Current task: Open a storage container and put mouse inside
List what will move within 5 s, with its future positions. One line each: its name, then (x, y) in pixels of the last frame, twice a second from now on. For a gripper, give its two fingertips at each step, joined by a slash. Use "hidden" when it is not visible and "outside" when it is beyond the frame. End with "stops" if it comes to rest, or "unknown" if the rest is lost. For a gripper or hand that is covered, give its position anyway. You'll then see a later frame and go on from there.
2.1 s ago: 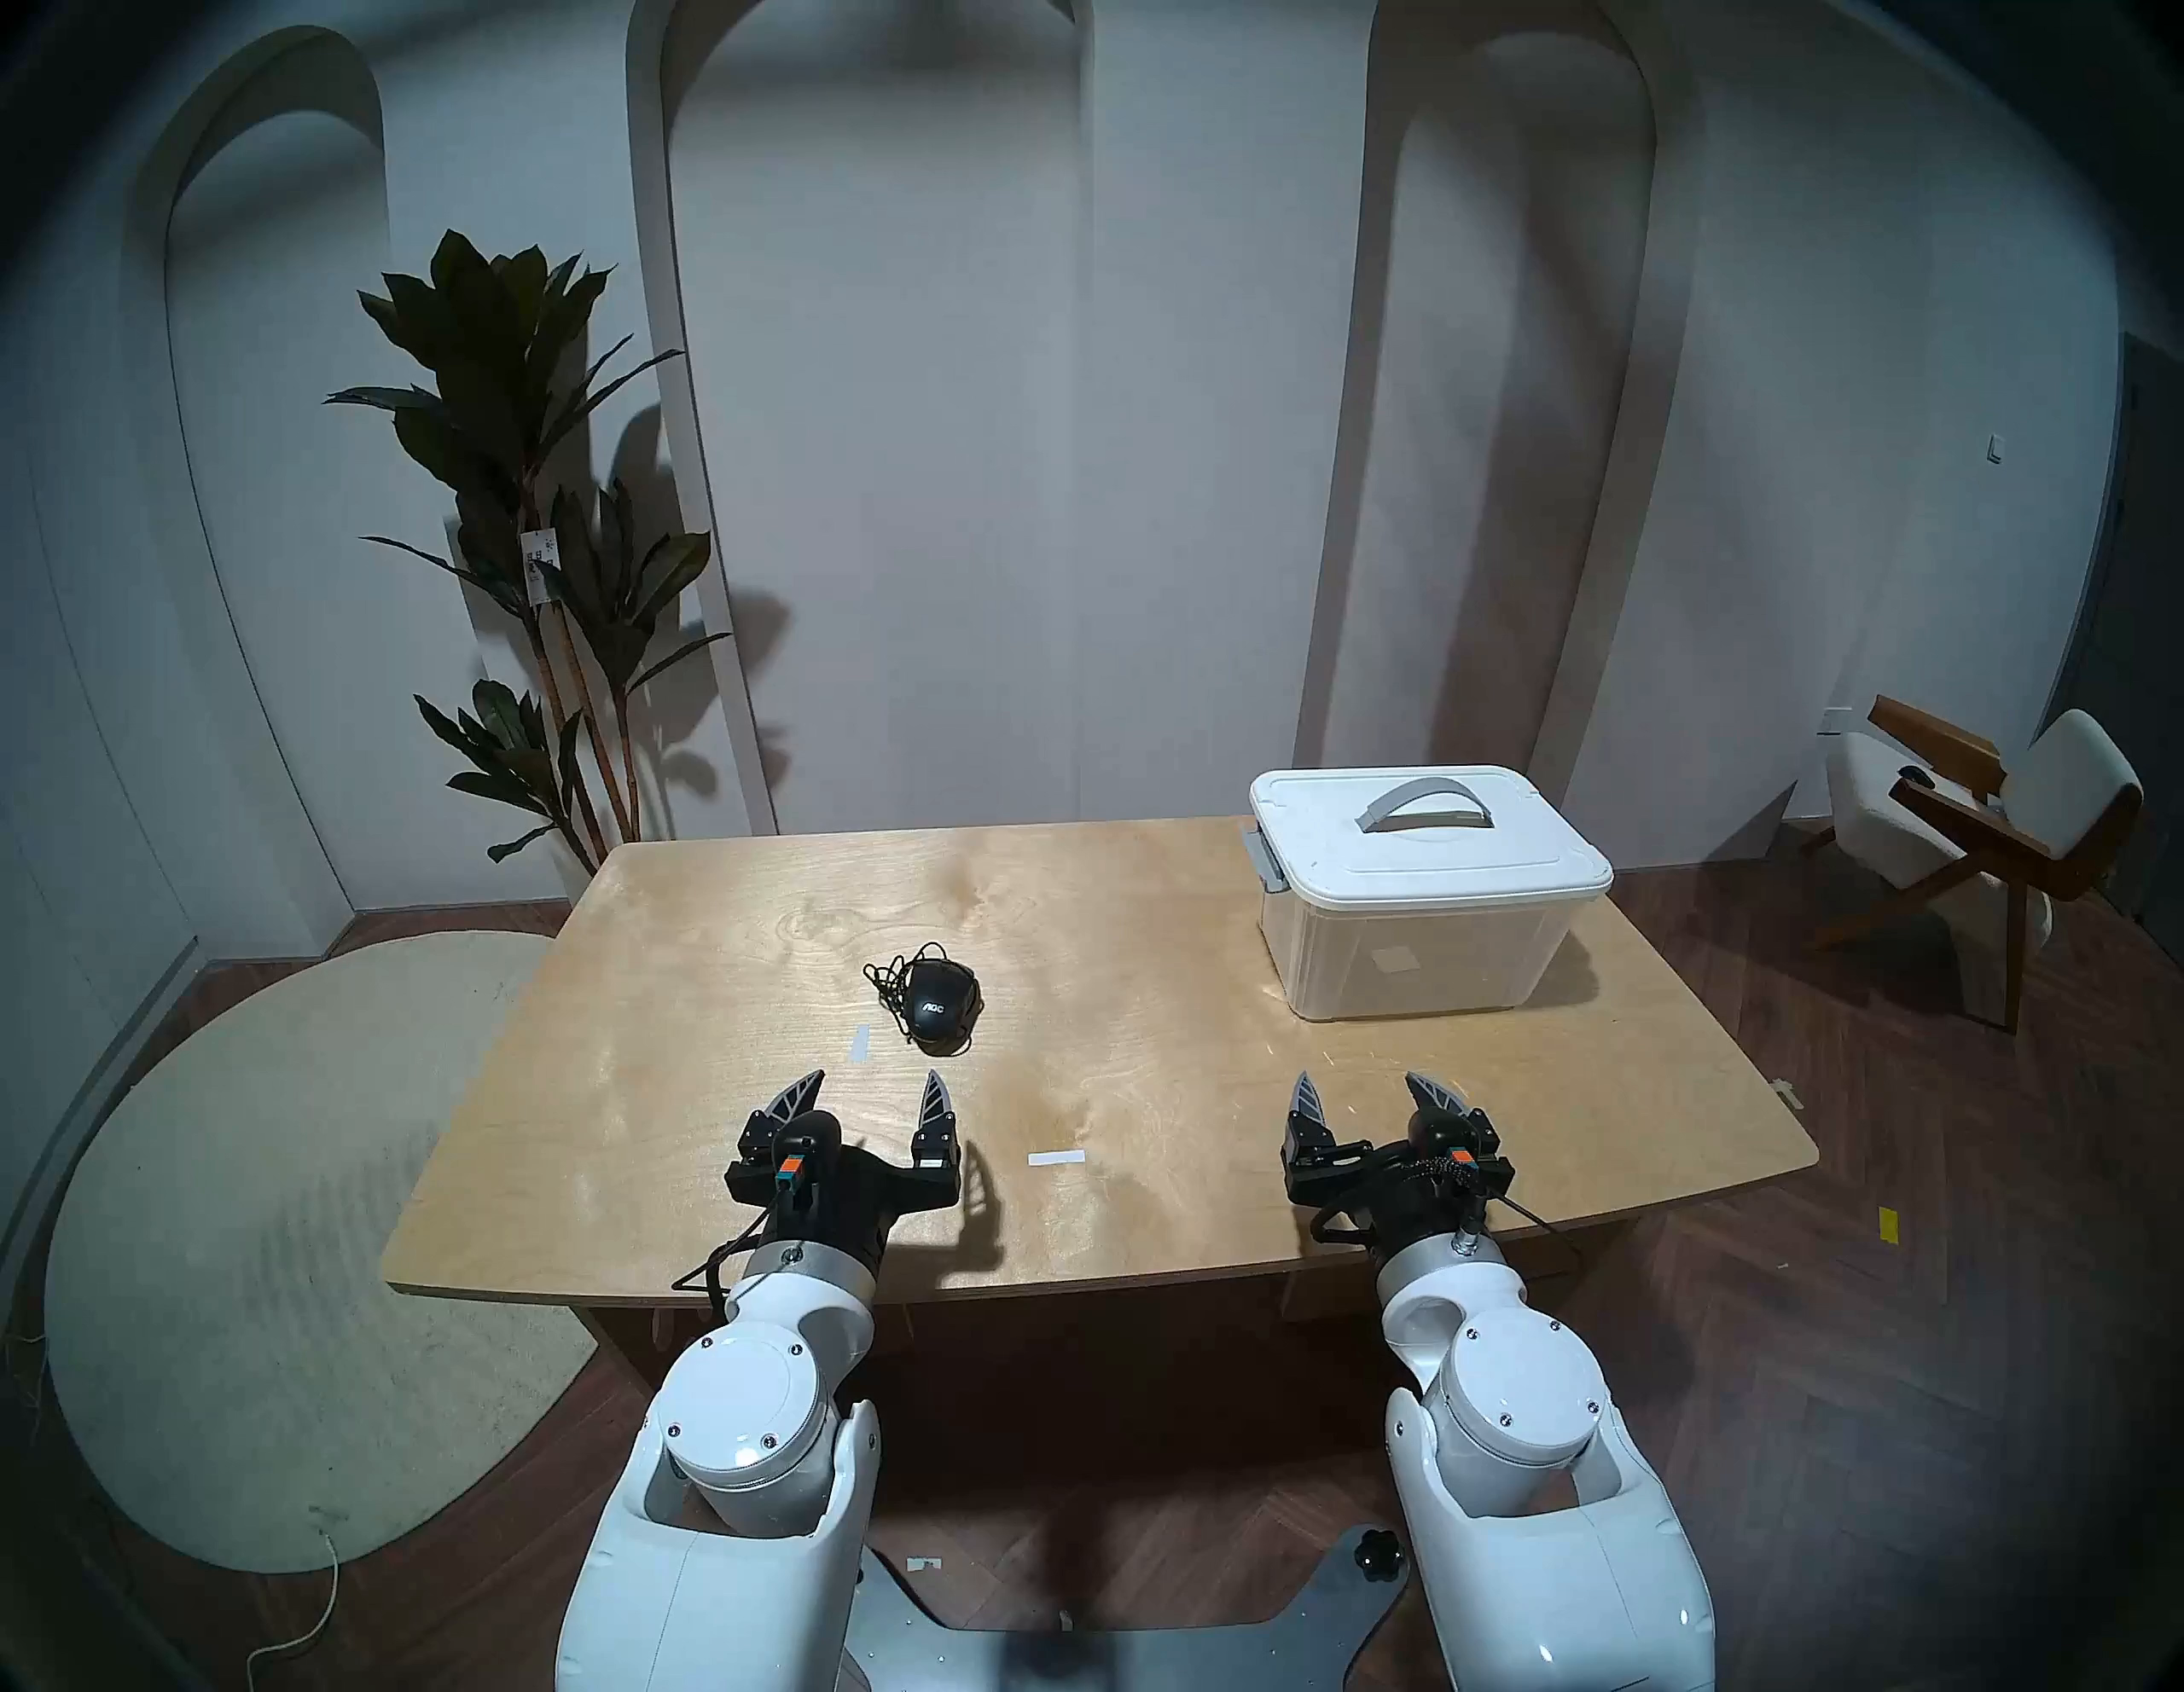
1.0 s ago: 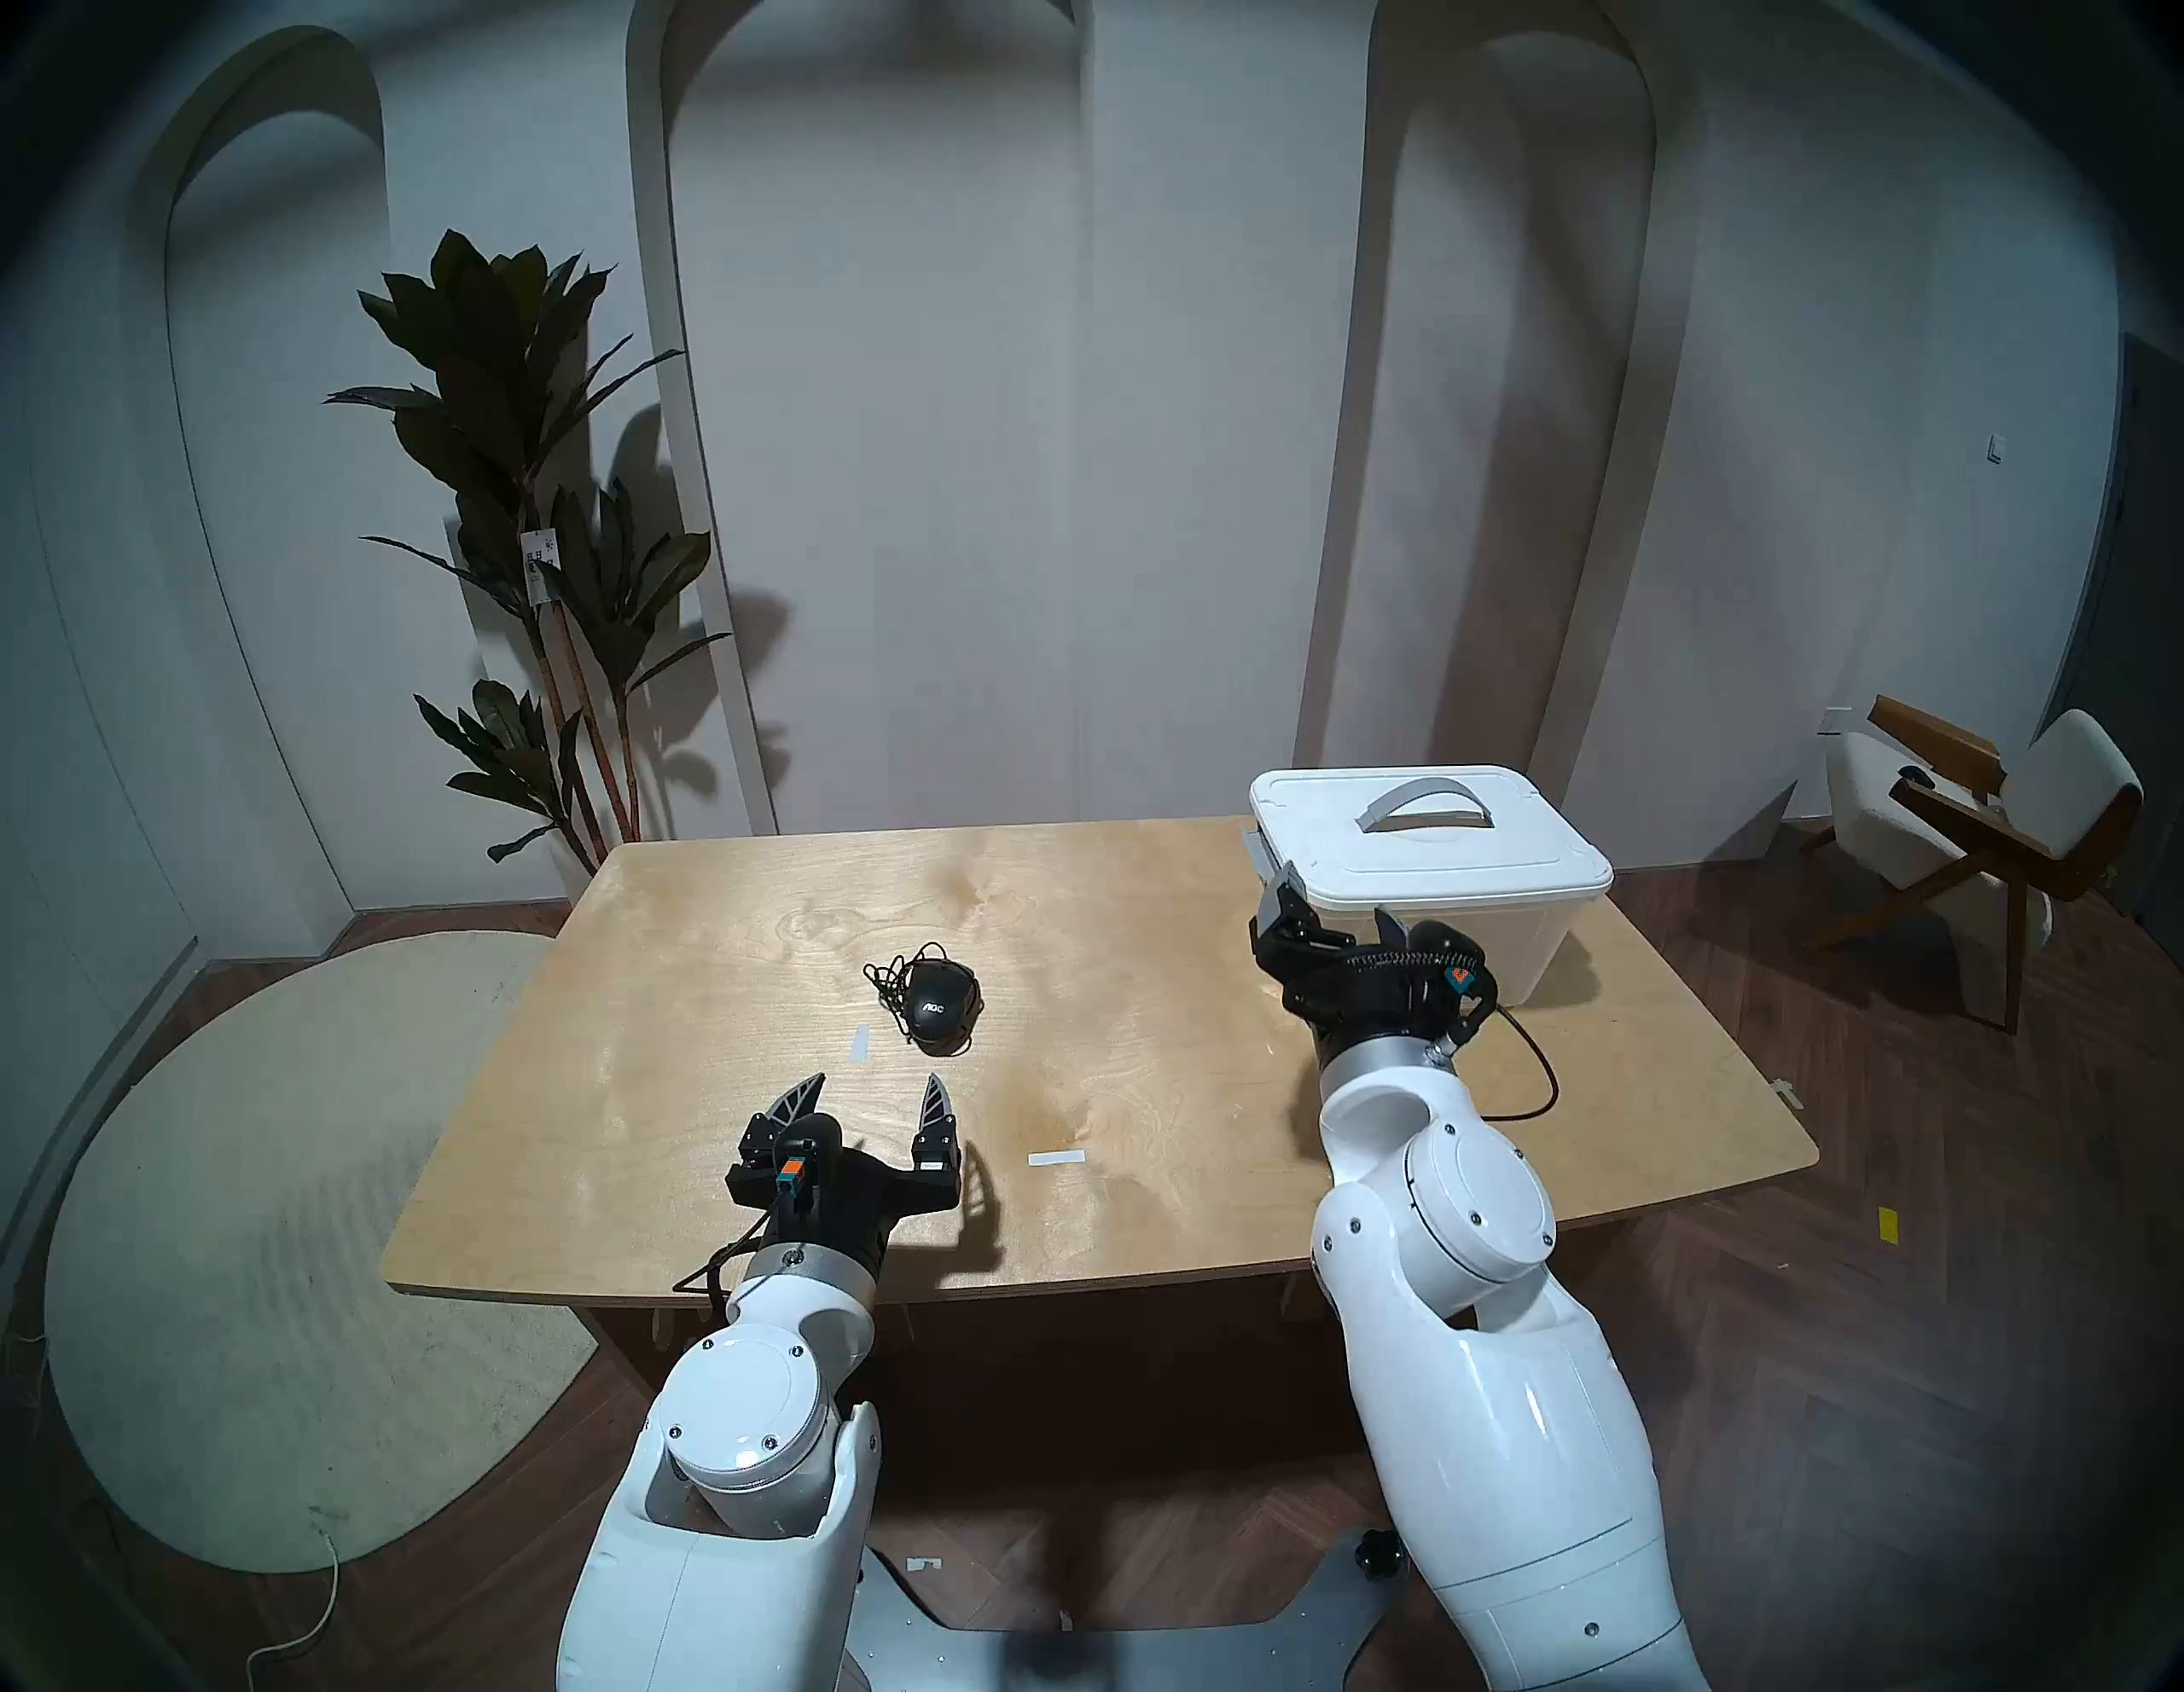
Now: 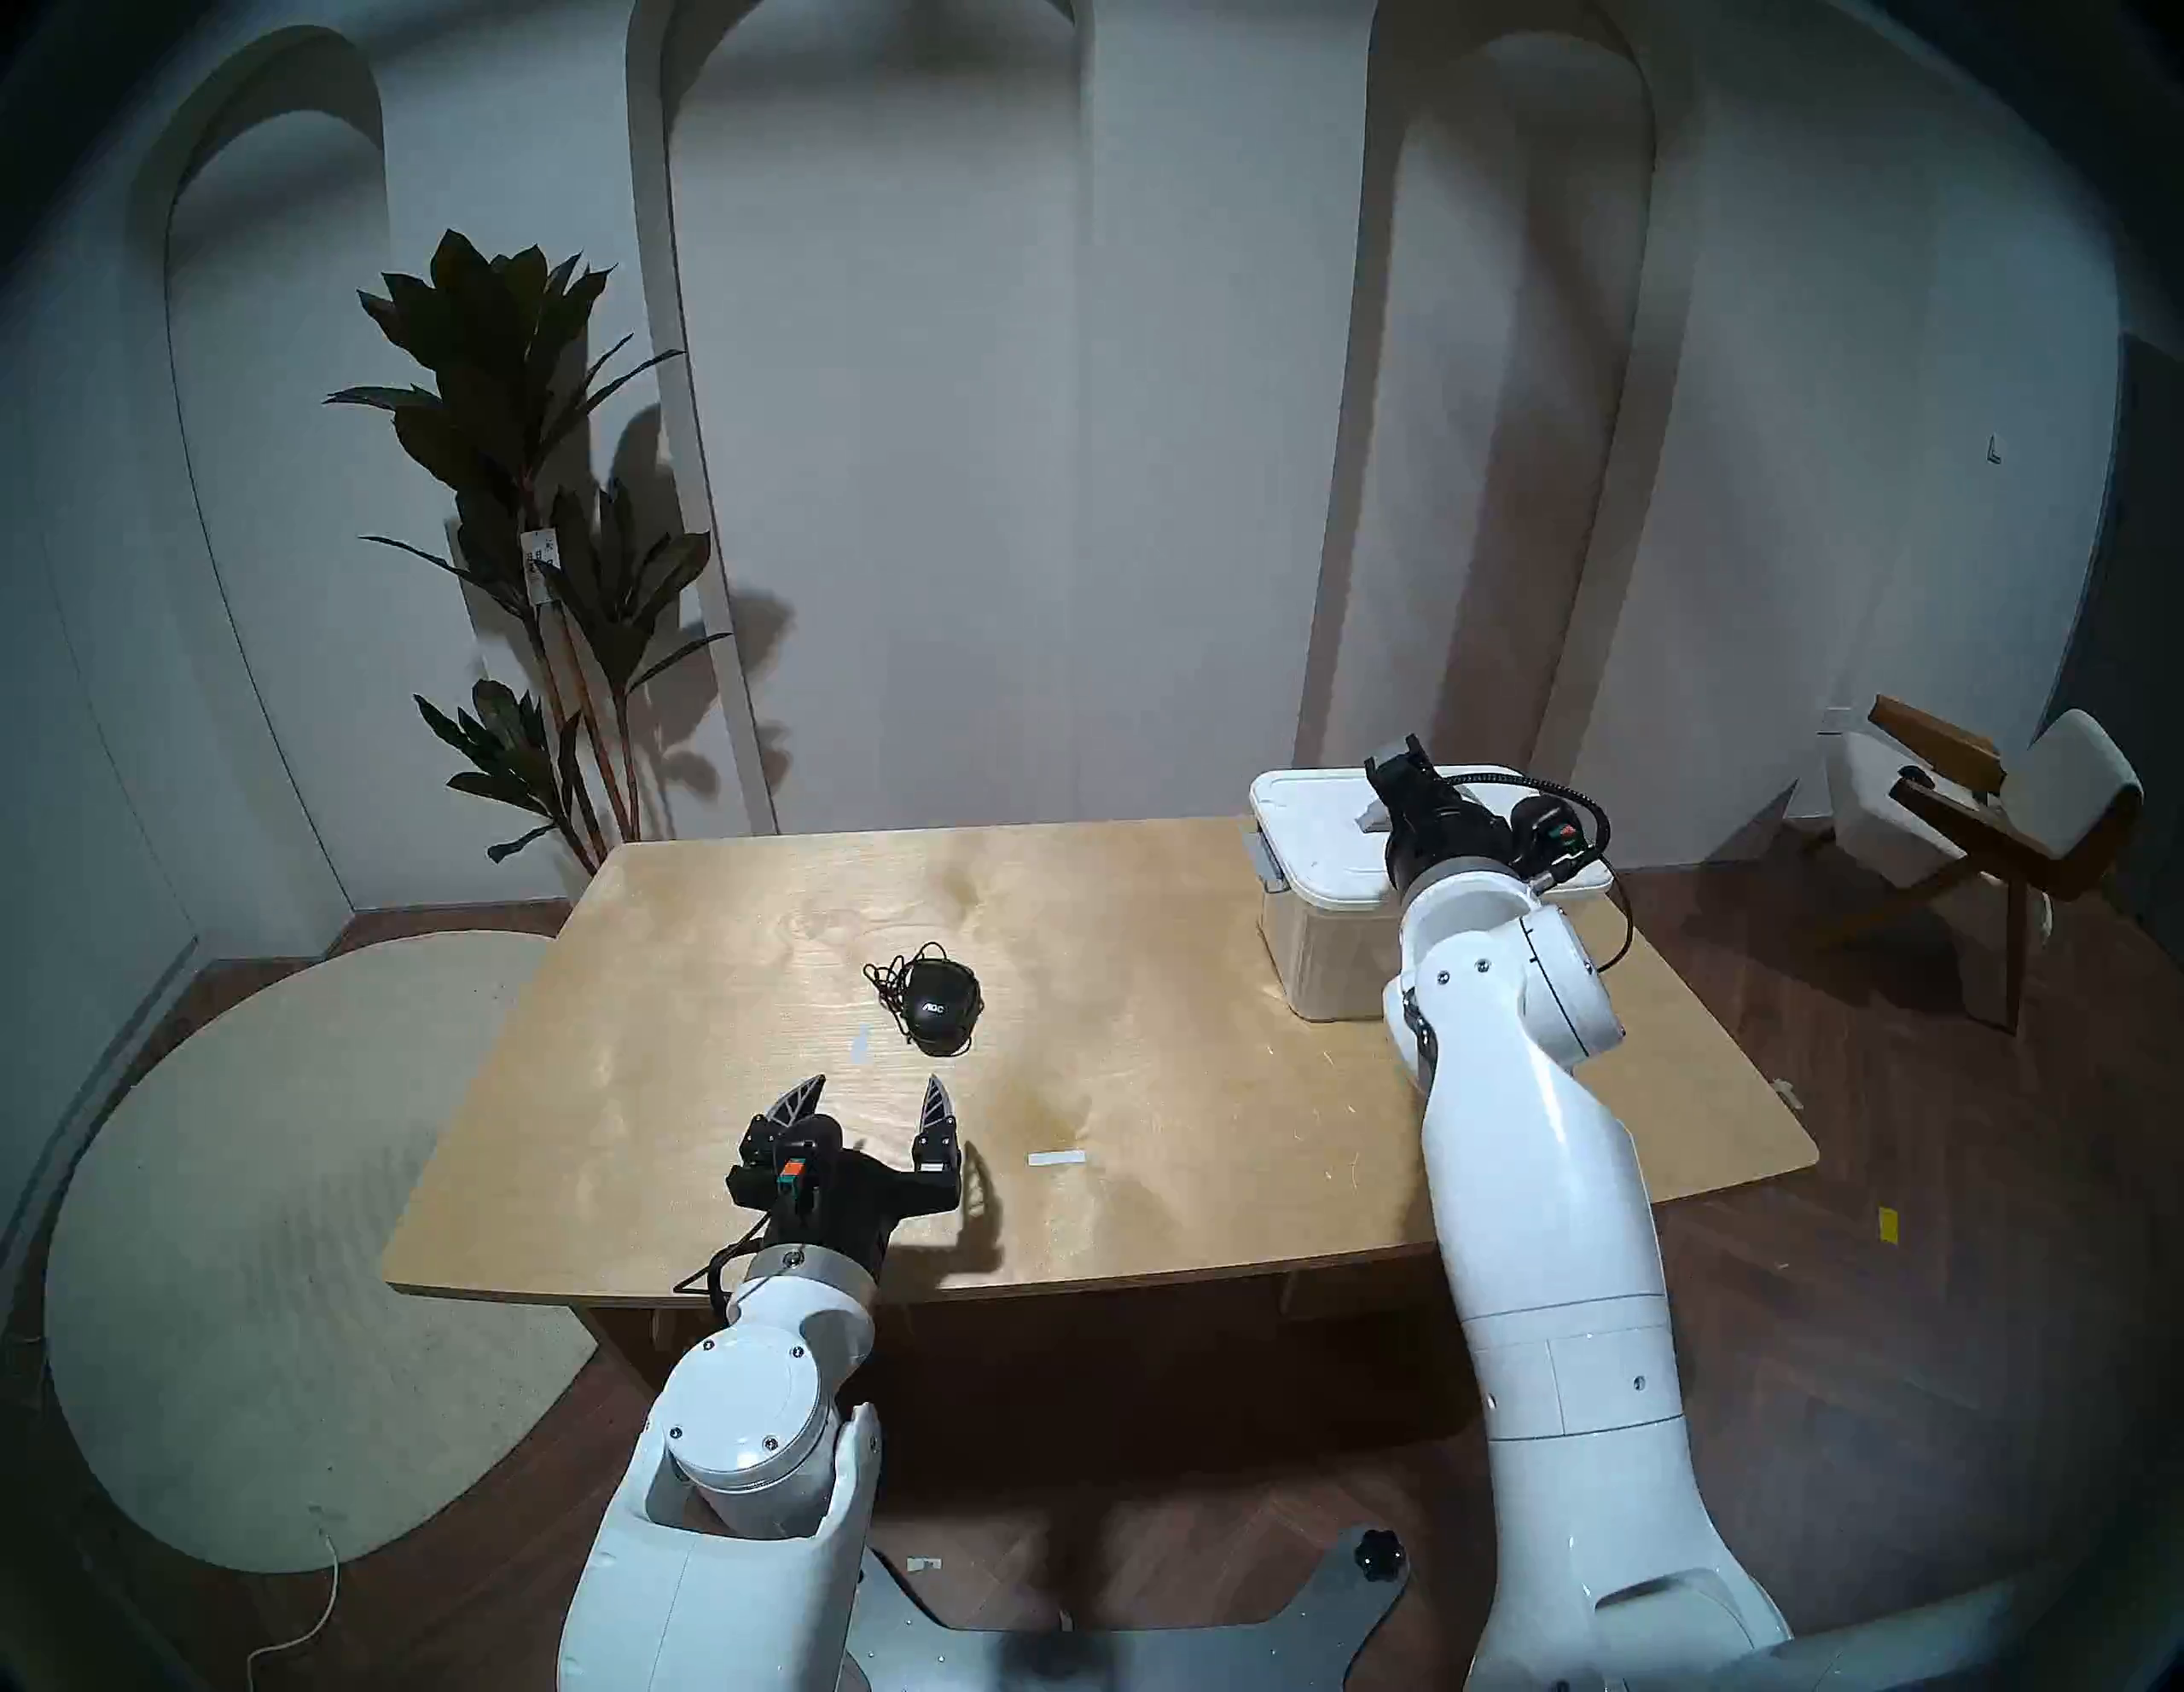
white lid with grey handle: (1426, 832) (1426, 832) (1426, 832) (1421, 829) (1396, 810) (1370, 792) (1326, 754) (1237, 714) (1171, 725) (1155, 785) (1157, 866)
robot's right gripper: (1446, 803)/(1399, 726) (1434, 802)/(1401, 724) (1412, 787)/(1383, 709) (1391, 785)/(1367, 706) (1398, 784)/(1376, 707) (1360, 736)/(1359, 734) (1307, 679)/(1305, 677) (1196, 636)/(1194, 634) (1115, 660)/(1113, 659) (1069, 753)/(1066, 753) (1088, 824)/(1086, 825)

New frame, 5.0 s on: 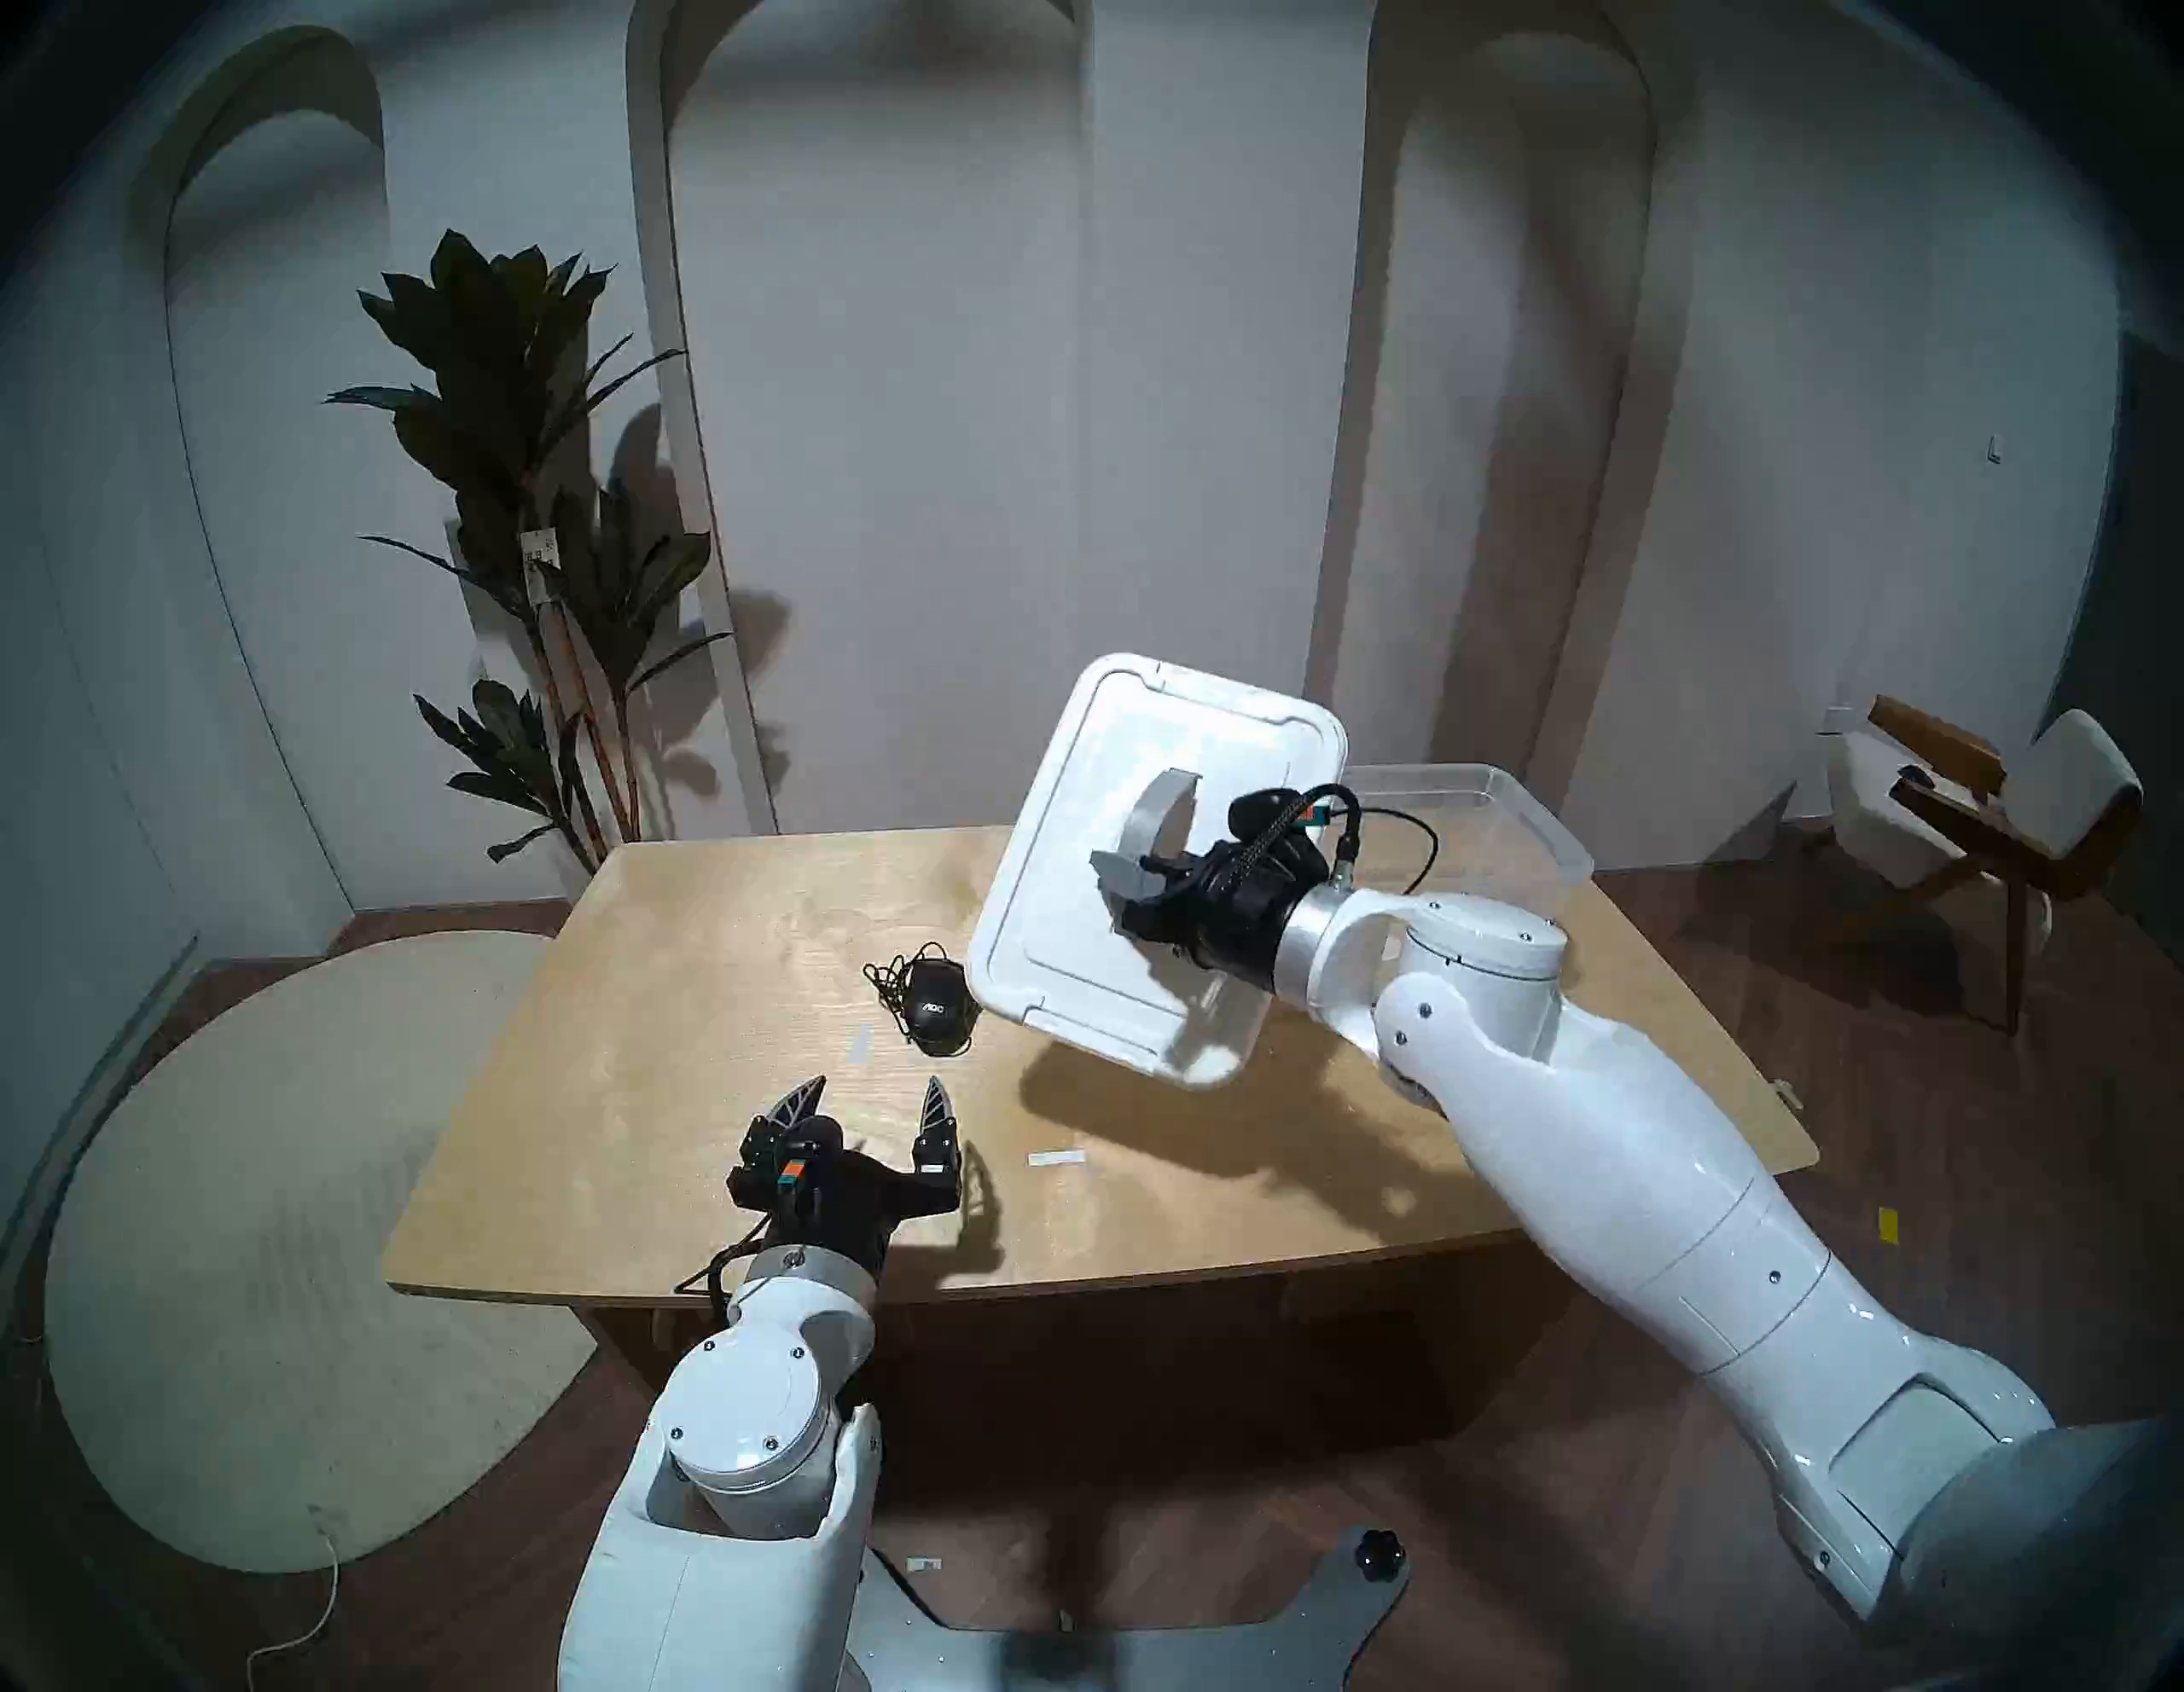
white lid with grey handle: (1157, 866) (1233, 916) (1362, 964) (1449, 1023) (1486, 1084) (1471, 1116) (1422, 1163) (1408, 1176) (1412, 1168) stops
robot's right gripper: (1088, 824)/(1086, 825) (1159, 865)/(1157, 865) (1267, 886)/(1265, 884) (1460, 952)/(1458, 949) (1475, 1039)/(1473, 1036) (1422, 1026)/(1421, 1023) (1379, 1139)/(1324, 1055) (1417, 1139)/(1352, 1058) (1493, 1020)/(1405, 957) (1647, 998)/(1549, 931) (1739, 953)/(1626, 923)

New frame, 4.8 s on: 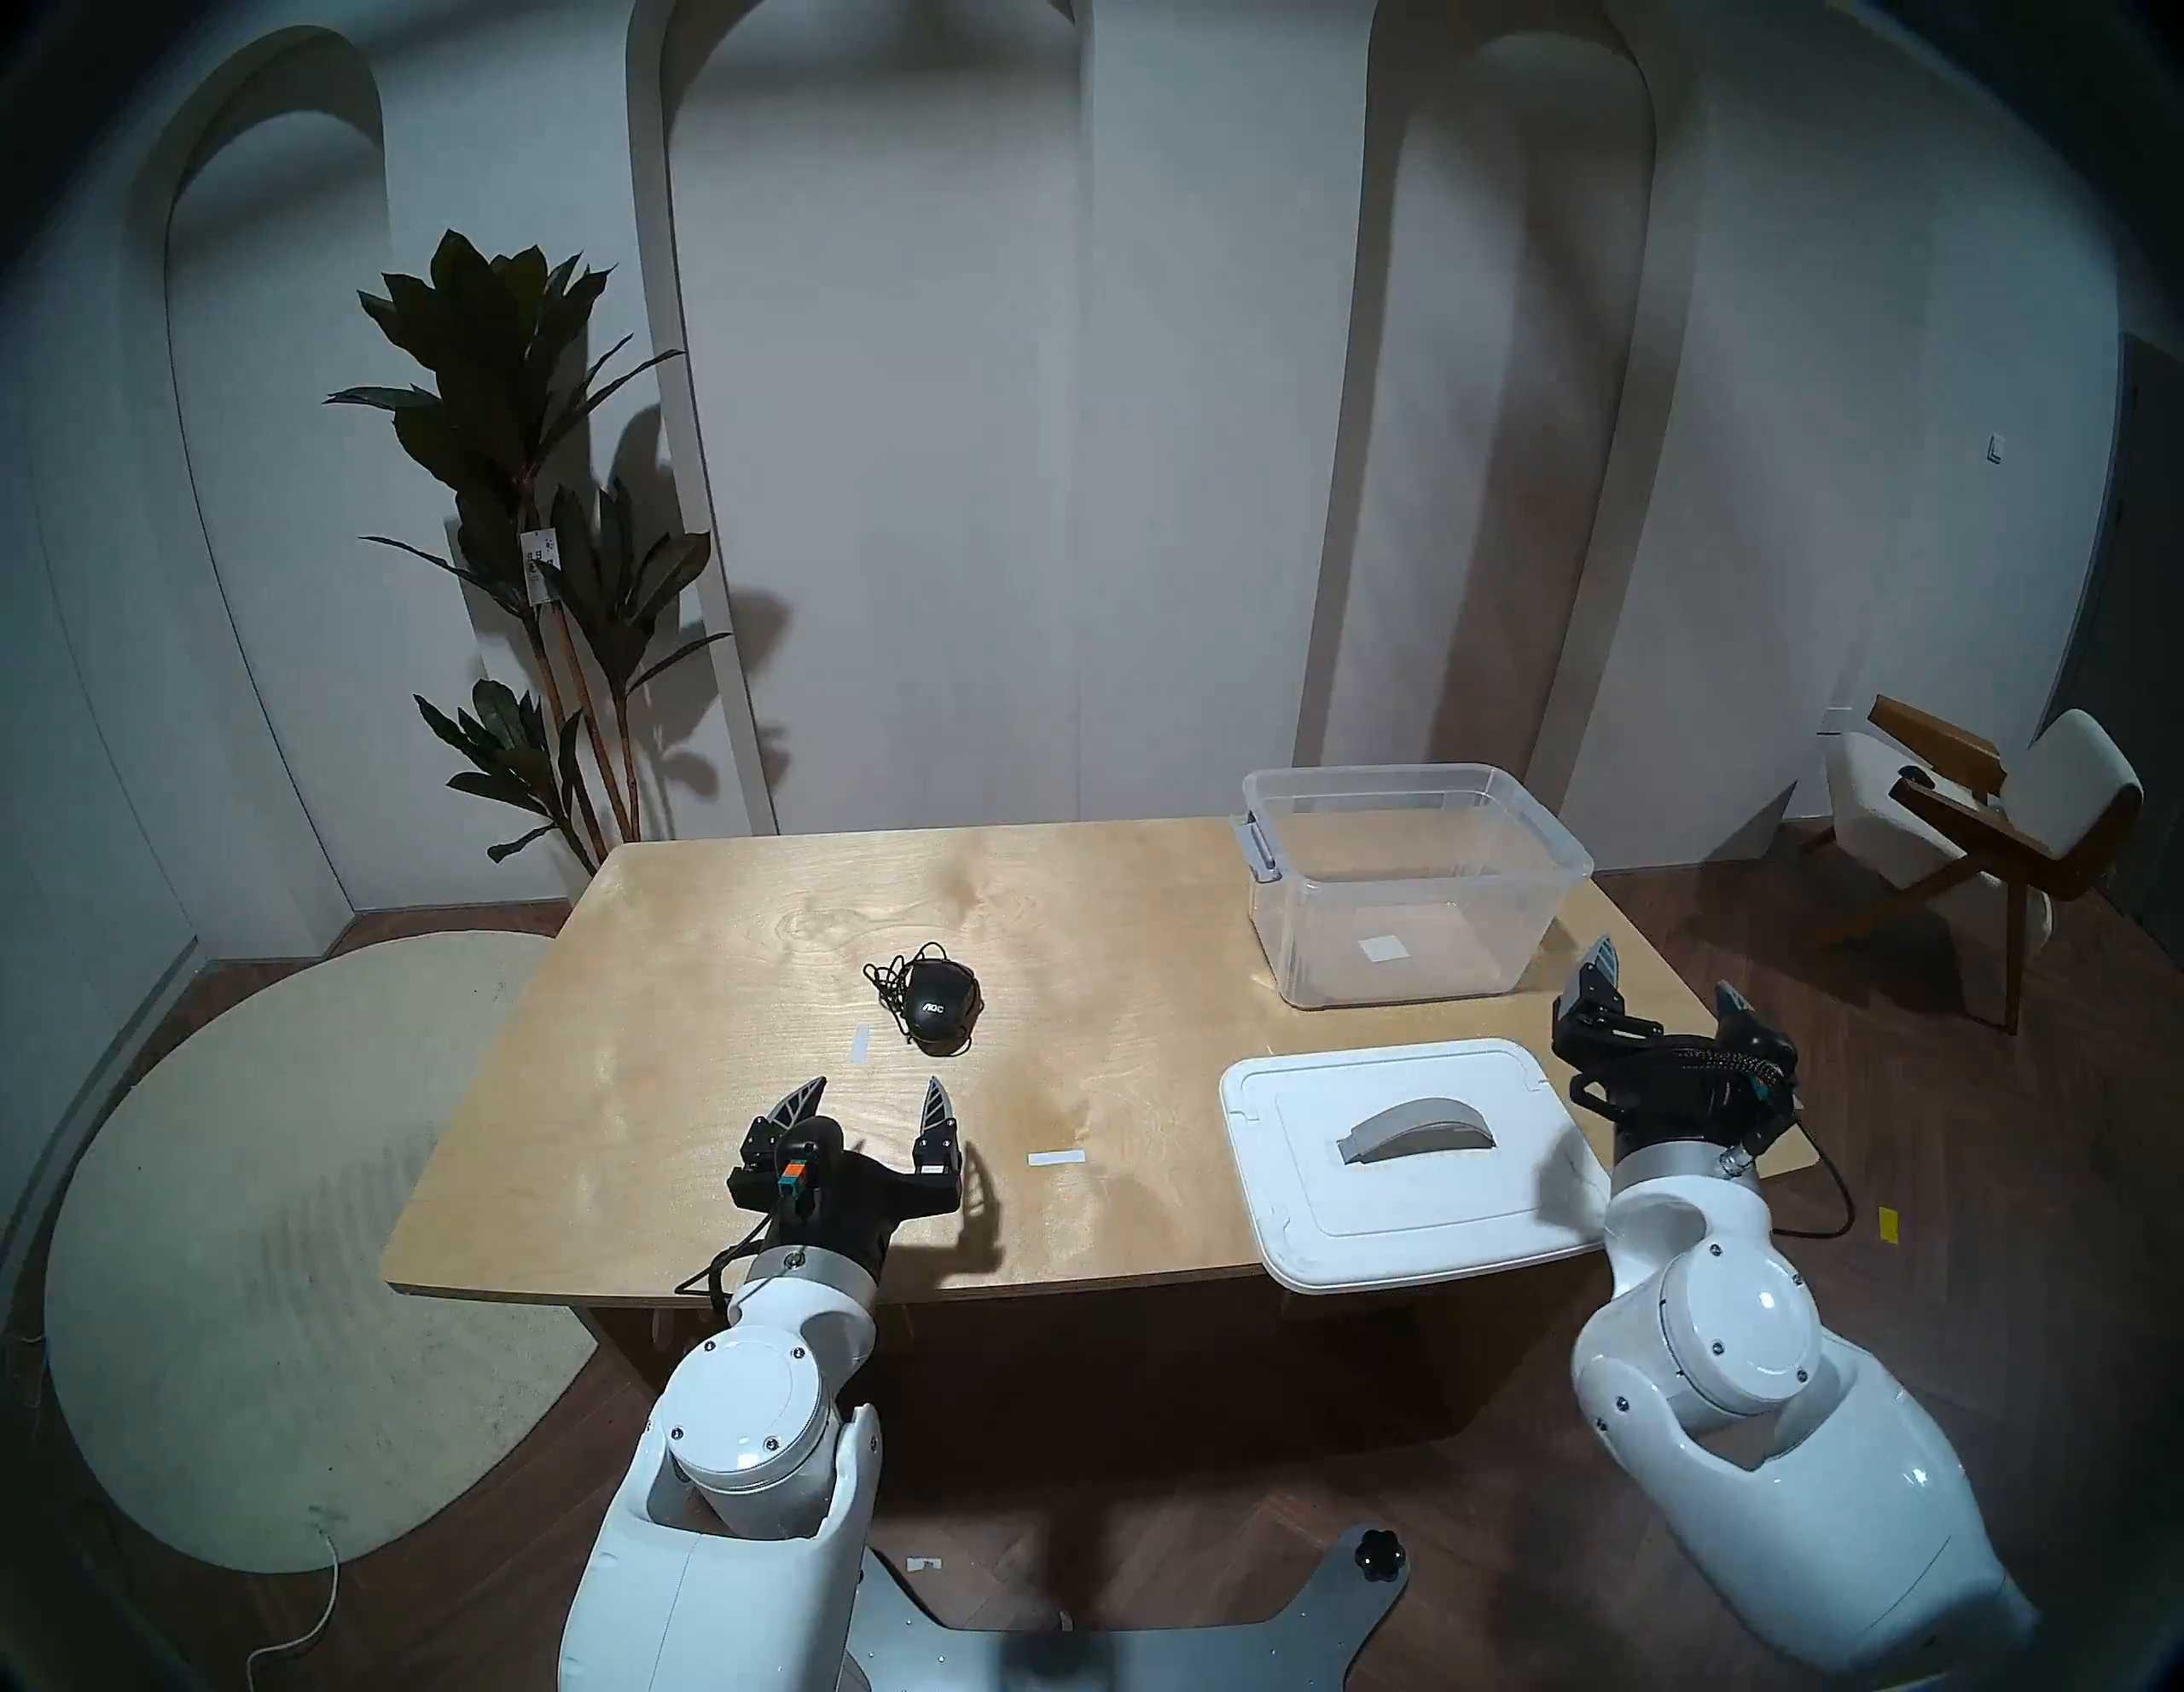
robot's left gripper: (829, 1068)/(933, 1067) (830, 1071)/(934, 1070) (830, 1070)/(934, 1070) (835, 1042)/(936, 1047) (892, 1035)/(984, 1053) (913, 1006)/(1002, 1020) (918, 985)/(1005, 997) (901, 1008)/(988, 1019) (894, 982)/(984, 990) (896, 1009)/(984, 1008) (894, 993)/(980, 984)
robot's right gripper: (1716, 957)/(1607, 912) (1758, 908)/(1641, 904) (1785, 848)/(1675, 878) (1798, 853)/(1702, 902) (1778, 864)/(1695, 924) (1774, 867)/(1701, 932) (1770, 865)/(1699, 918) (1773, 849)/(1704, 900) stops

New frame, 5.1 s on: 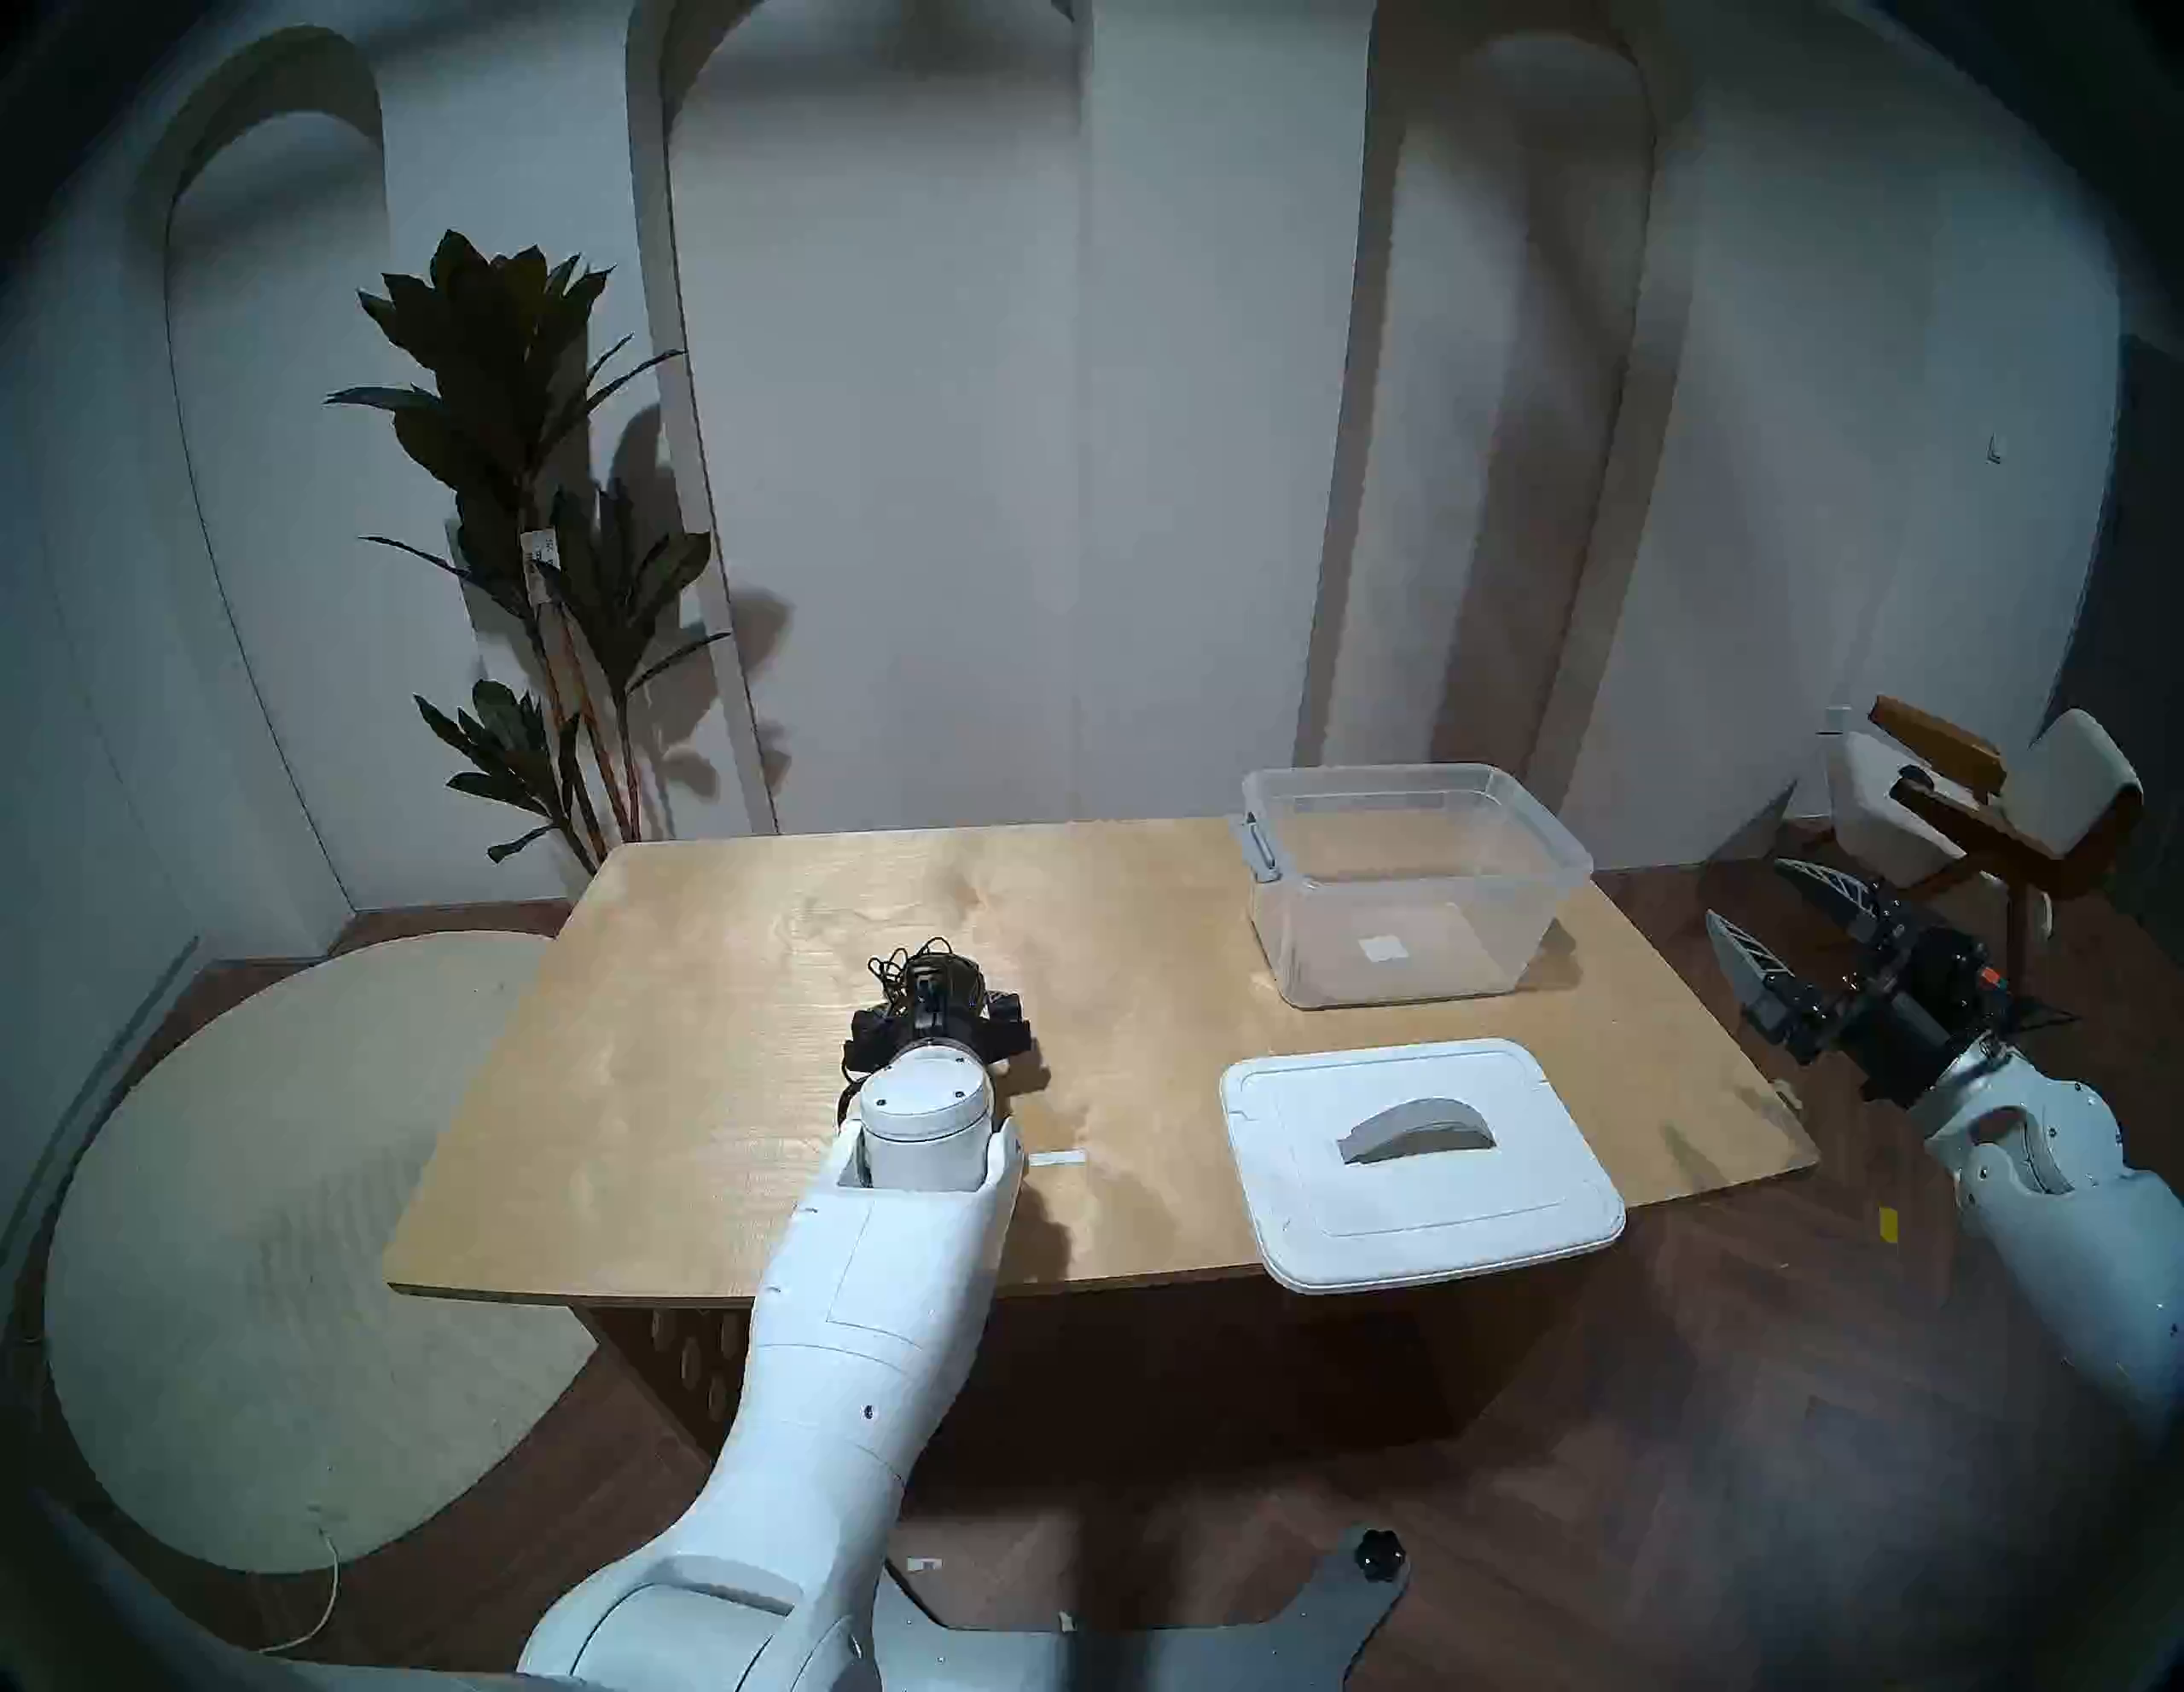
black wired mouse: (945, 999) (933, 995) (938, 965) (1007, 967) (1034, 992) (1002, 952) (1018, 858) (1139, 751) (1319, 714) (1366, 731) (1404, 802)
robot's left gripper: (900, 990)/(986, 981) (903, 994)/(985, 984) (888, 980)/(968, 967) (945, 957)/(949, 957) (925, 942)/(929, 942) (942, 883)/(946, 883) (1010, 706)/(1014, 706) (1144, 576)/(1148, 578) (1258, 519)/(1263, 521) (1382, 568)/(1386, 570) (1445, 639)/(1449, 641)

